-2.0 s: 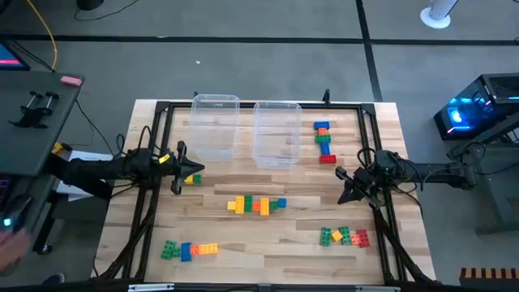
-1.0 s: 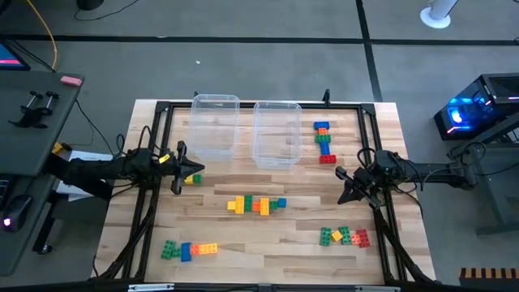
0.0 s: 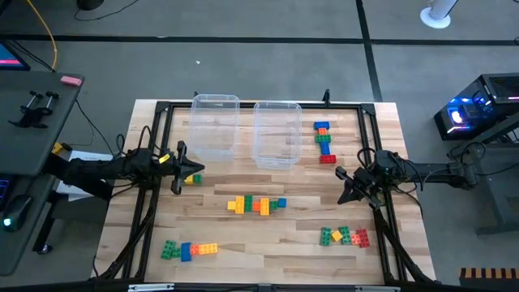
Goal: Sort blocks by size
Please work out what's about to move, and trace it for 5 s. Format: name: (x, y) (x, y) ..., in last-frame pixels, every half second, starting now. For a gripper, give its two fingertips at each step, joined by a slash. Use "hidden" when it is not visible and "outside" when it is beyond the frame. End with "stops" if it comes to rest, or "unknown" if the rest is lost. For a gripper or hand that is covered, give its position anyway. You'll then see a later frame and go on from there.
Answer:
robot's right gripper: (338, 203)/(338, 203) (336, 199)/(336, 199) (345, 136)/(345, 136) (327, 209)/(326, 204) (328, 245)/(336, 242) (318, 237)/(328, 238) (321, 236)/(330, 237) (326, 228)/(336, 228) (322, 227)/(332, 227) stops

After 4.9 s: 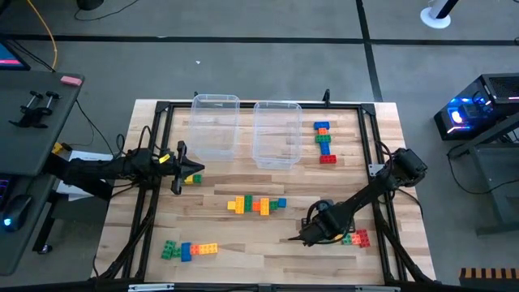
long green block: hidden hidden (298, 152) hidden (271, 157) (263, 155) stops
robot's right gripper: (321, 230)/(330, 230) (320, 230)/(329, 230) (301, 167)/(308, 167) (275, 127)/(281, 126) (278, 136)/(289, 129) (337, 175)/(347, 162) (332, 164)/(334, 150) (332, 167)/(329, 153) (329, 165)/(329, 151) (336, 166)/(336, 152) (330, 167)/(331, 153)

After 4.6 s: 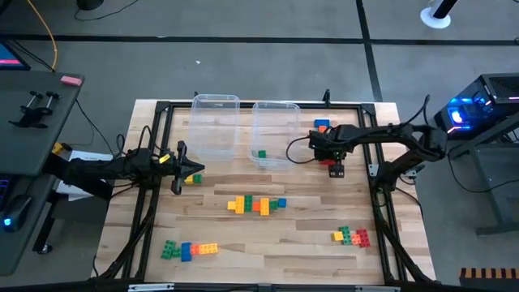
long red block: (328, 160) (328, 160) (328, 160) (310, 124) (273, 131) hidden (285, 153) stops
robot's right gripper: (334, 168)/(334, 153) (328, 167)/(329, 152) (332, 168)/(334, 162) (315, 128)/(320, 124) (267, 141)/(273, 136) (255, 160)/(261, 144) (276, 217)/(270, 199) (288, 210)/(285, 193) (283, 210)/(283, 196) (285, 204)/(284, 197) (224, 141)/(226, 134)

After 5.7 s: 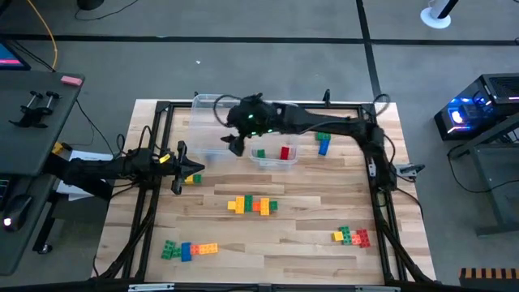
robot's right gripper: (222, 140)/(227, 126) (282, 217)/(277, 202) (274, 210)/(273, 195) (273, 213)/(272, 198) (274, 214)/(273, 199) (270, 217)/(270, 202) (283, 206)/(282, 203) (238, 145)/(238, 144) (237, 145)/(237, 144) (278, 215)/(276, 202) (274, 216)/(272, 203)

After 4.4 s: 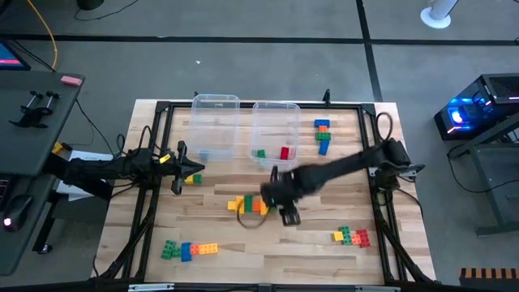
small green block: (273, 208) hidden hidden (219, 143) hidden (225, 142) stops
robot's left gripper: (204, 168)/(204, 168) (204, 168)/(204, 168) (204, 167)/(204, 168) (204, 167)/(204, 168) (205, 167)/(205, 168) (182, 141)/(182, 142) (190, 154)/(189, 164) (179, 184)/(183, 196) (192, 173)/(192, 185) (187, 171)/(188, 183) (185, 173)/(186, 184)
robot's right gripper: (280, 210)/(278, 199) (274, 215)/(273, 202) (274, 212)/(274, 203) (228, 158)/(229, 150) (209, 127)/(218, 115) (226, 122)/(236, 106) (250, 137)/(259, 119) (280, 144)/(284, 123) (280, 135)/(287, 115) (273, 136)/(280, 116) (272, 137)/(280, 117)

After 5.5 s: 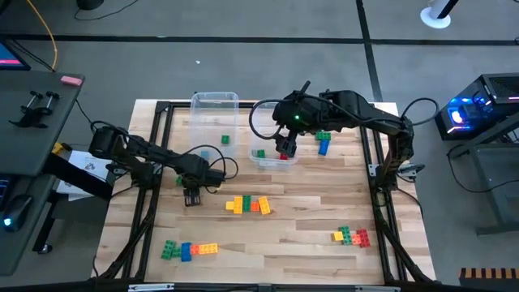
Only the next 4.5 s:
robot's left gripper: (189, 186)/(190, 192) (183, 190)/(183, 194) (208, 148)/(210, 152) (207, 127)/(212, 138) (217, 151)/(221, 166) (243, 182)/(238, 198) (239, 202)/(239, 202) (231, 208)/(231, 208) (235, 206)/(235, 206) (242, 214)/(242, 214)

